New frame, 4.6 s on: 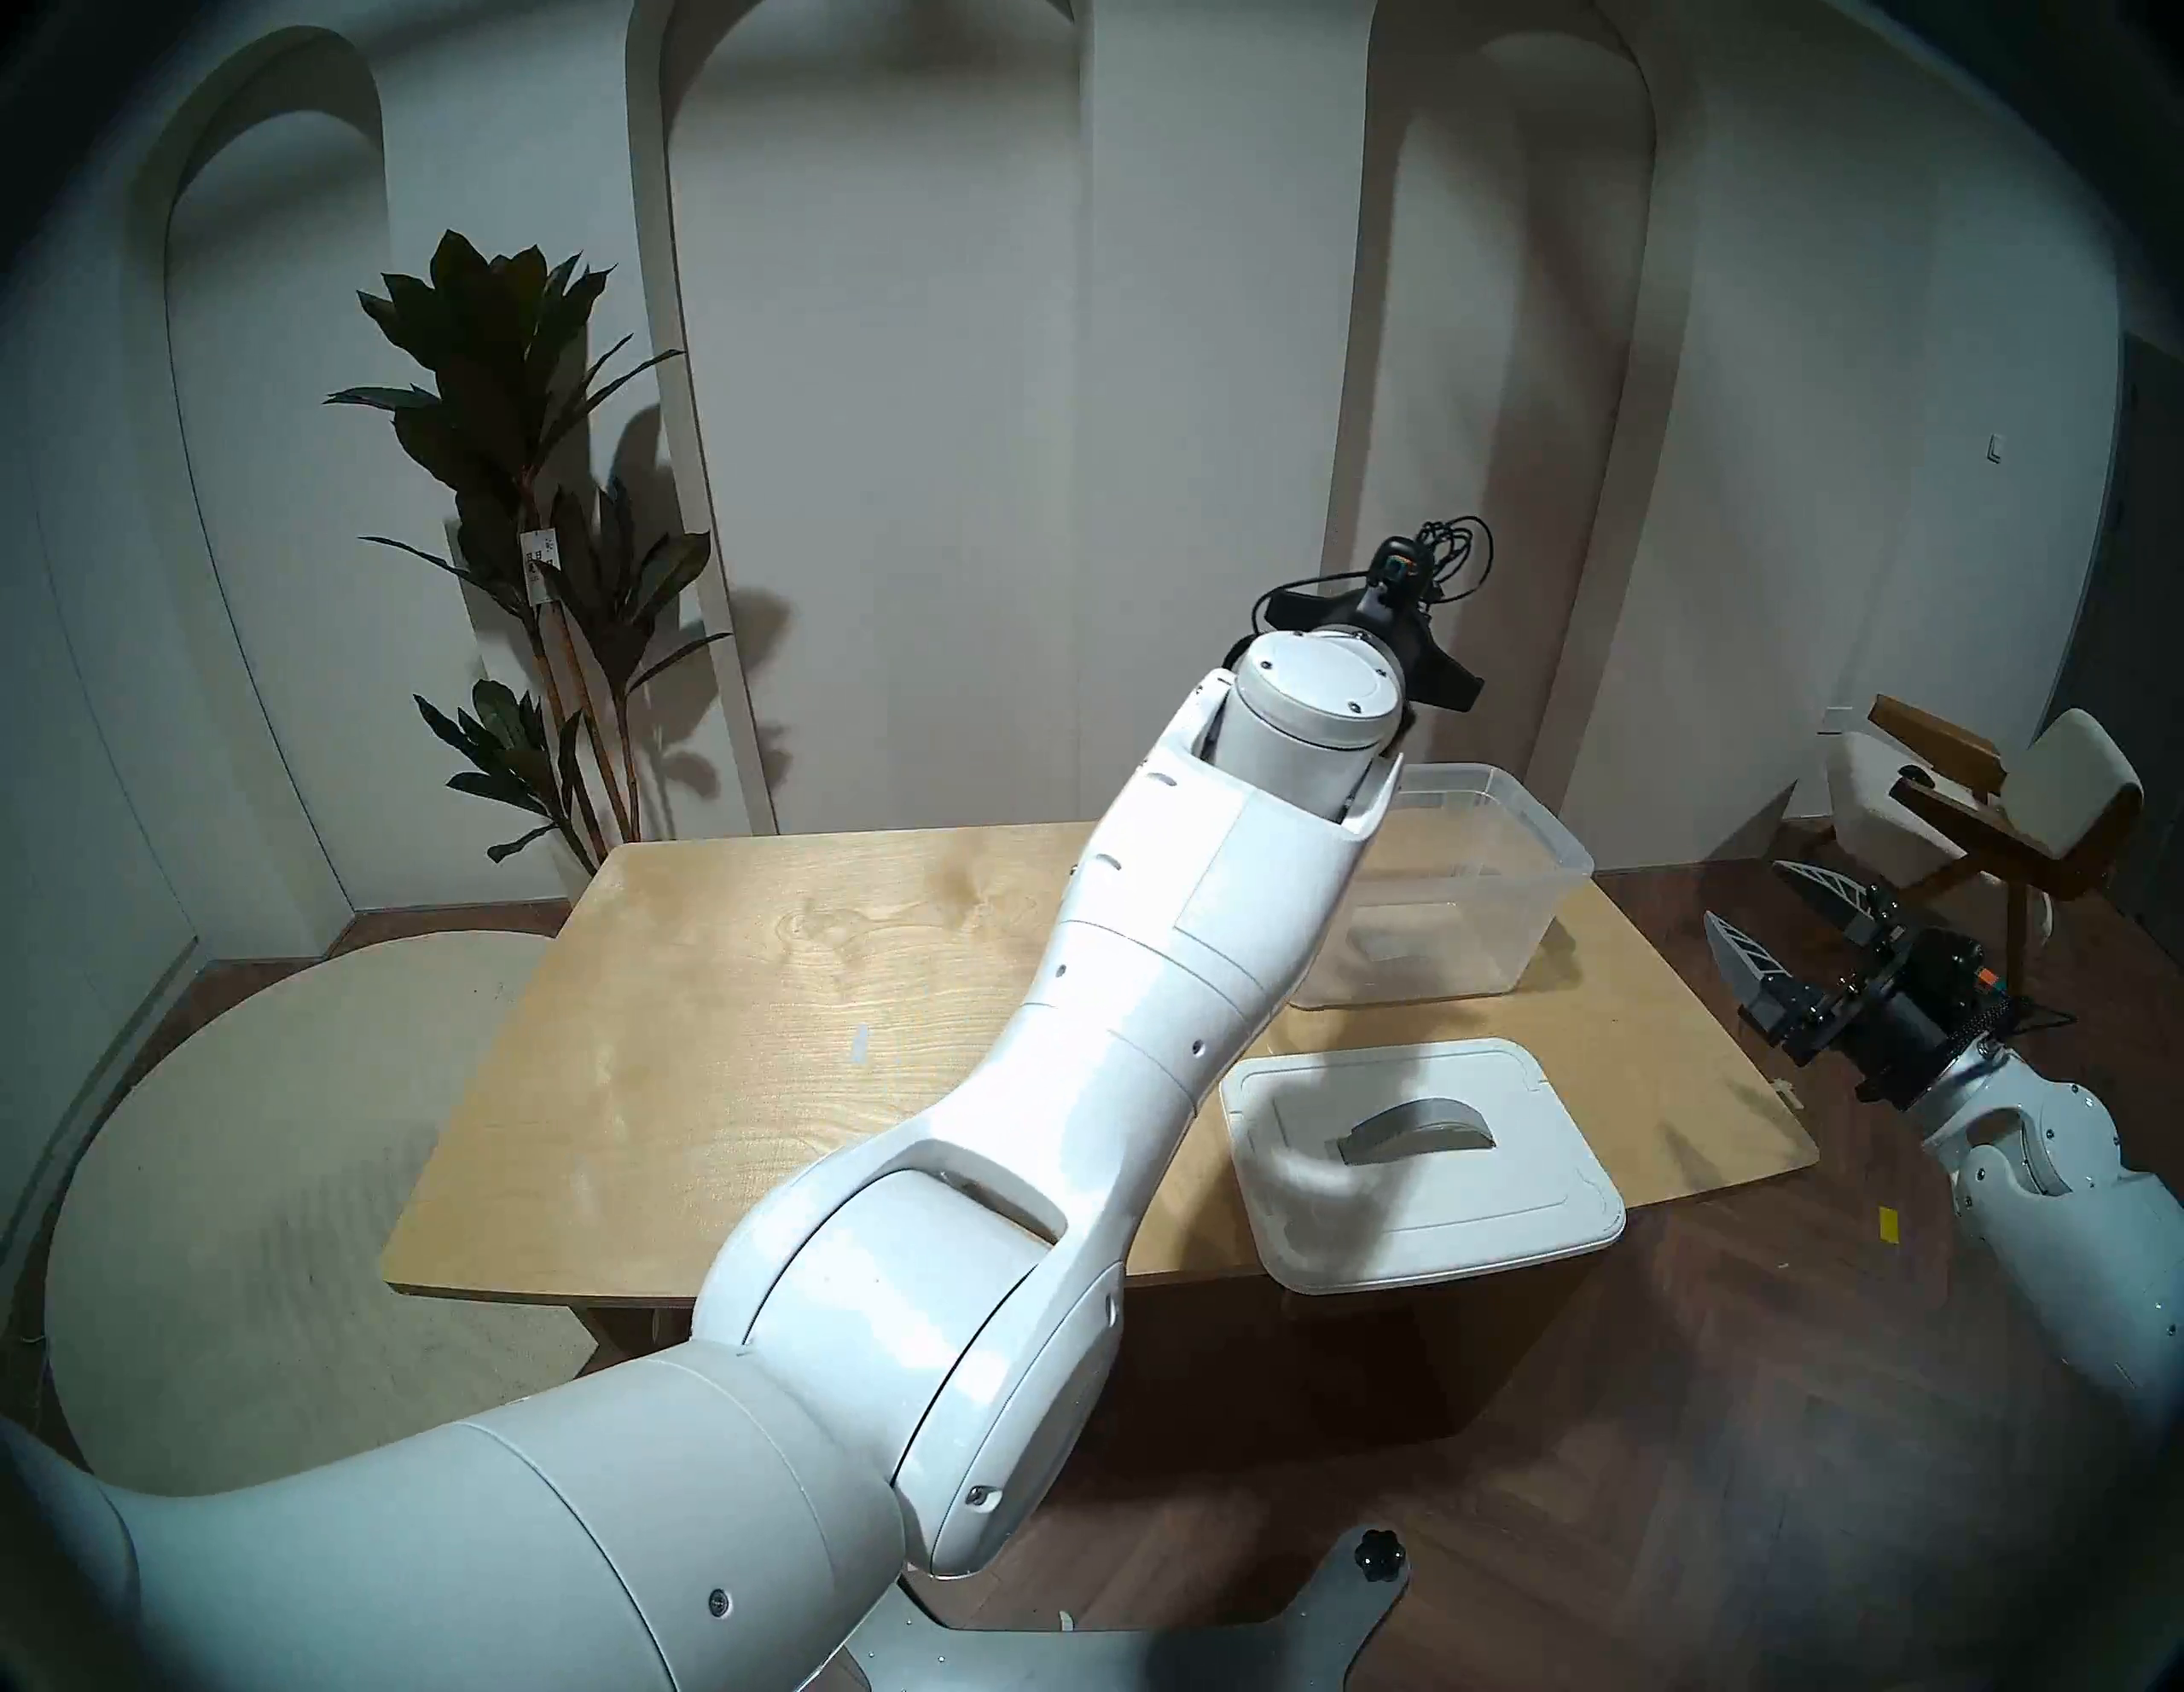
black wired mouse: (1368, 737) (1413, 818) (1437, 816) (1422, 768) (1399, 834) (1382, 899) (1372, 938) stops
robot's left gripper: (1402, 579)/(1407, 581) (1444, 657)/(1448, 660) (1434, 656)/(1438, 658) (1444, 597)/(1448, 599) (1390, 698)/(1394, 700) (1330, 689)/(1411, 734) (1278, 588)/(1361, 632) (1135, 535)/(1222, 569) (1000, 576)/(1086, 606) (952, 600)/(1040, 626) (940, 604)/(1031, 632)

